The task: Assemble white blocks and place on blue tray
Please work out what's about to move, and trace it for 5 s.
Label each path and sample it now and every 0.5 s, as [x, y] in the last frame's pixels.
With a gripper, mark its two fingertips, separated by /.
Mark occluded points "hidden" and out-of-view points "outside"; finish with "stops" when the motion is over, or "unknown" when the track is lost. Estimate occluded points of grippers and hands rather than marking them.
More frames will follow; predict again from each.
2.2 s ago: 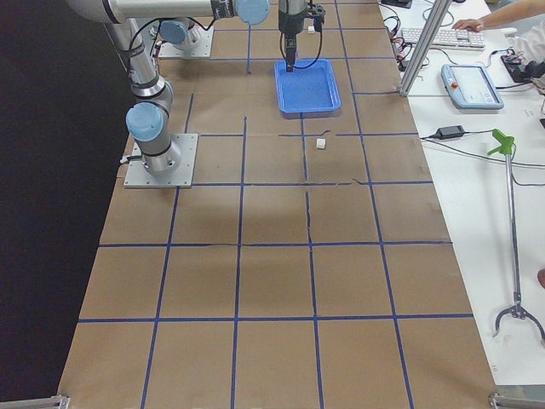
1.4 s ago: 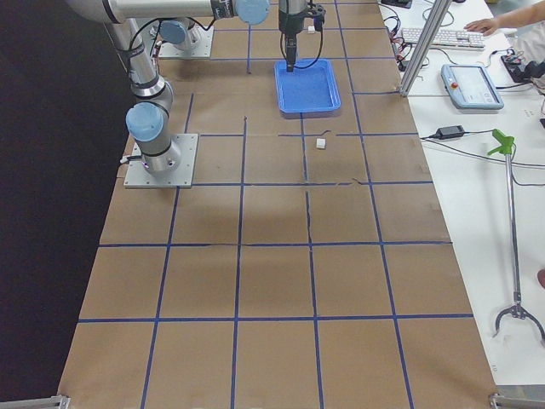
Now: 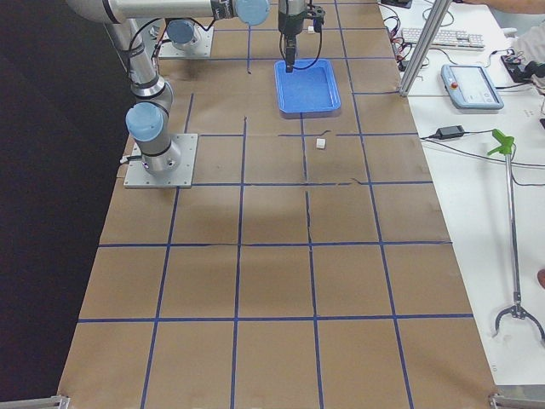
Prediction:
small white block: [311, 29] [311, 29] [311, 29] hidden hidden hidden [311, 29] [313, 33] [317, 42] [316, 53] [310, 67]
robot's left gripper: outside outside [308, 4]/[310, 13] [310, 12]/[313, 21] [312, 20]/[314, 29] [311, 25]/[312, 34] [311, 29]/[311, 34] [315, 26]/[314, 29] [323, 35]/[317, 38] [317, 57]/[310, 58] [307, 77]/[299, 76]
robot's right gripper: [289, 55]/[290, 72] [289, 56]/[291, 73] [286, 59]/[297, 74] [294, 79]/[316, 89] [315, 100]/[341, 98] [326, 118]/[351, 115] [320, 138]/[343, 138] [306, 139]/[327, 140] [308, 142]/[329, 142] [309, 142]/[330, 142] [314, 142]/[327, 142]

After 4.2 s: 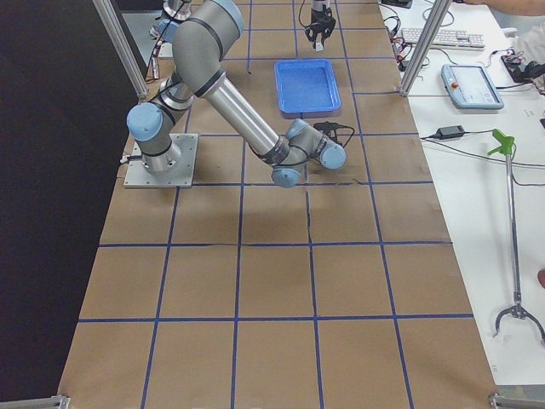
small white block: [319, 46] [313, 60] [307, 74] [302, 84] [302, 86] hidden hidden hidden hidden hidden hidden
robot's left gripper: [322, 45]/[315, 47] [311, 69]/[304, 69] [305, 81]/[297, 81] [307, 85]/[299, 85] [313, 83]/[295, 83] [312, 54]/[293, 55] [300, 20]/[281, 23] outside/[282, 3] outside outside outside
robot's right gripper: [309, 142]/[330, 142] [310, 142]/[330, 142] [317, 142]/[325, 142] [320, 139]/[328, 139] [320, 123]/[328, 123] [306, 112]/[315, 111] [299, 96]/[307, 95] [299, 85]/[307, 84] [302, 85]/[309, 85] stops

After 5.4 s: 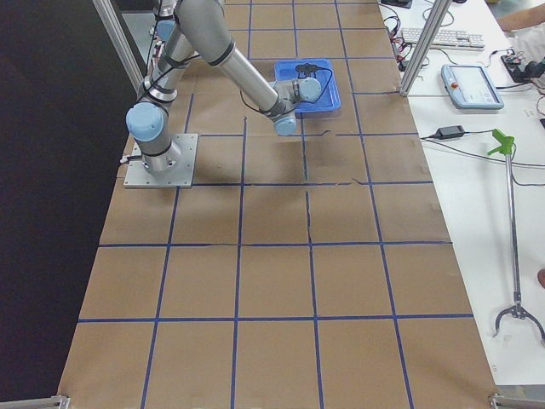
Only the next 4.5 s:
robot's right gripper: [299, 88]/[307, 89] [300, 88]/[307, 89] [300, 89]/[308, 89] [300, 89]/[308, 89] [299, 89]/[309, 89] [300, 84]/[317, 86] [309, 76]/[328, 81] [313, 71]/[333, 80] [314, 68]/[332, 81] [309, 62]/[319, 78]

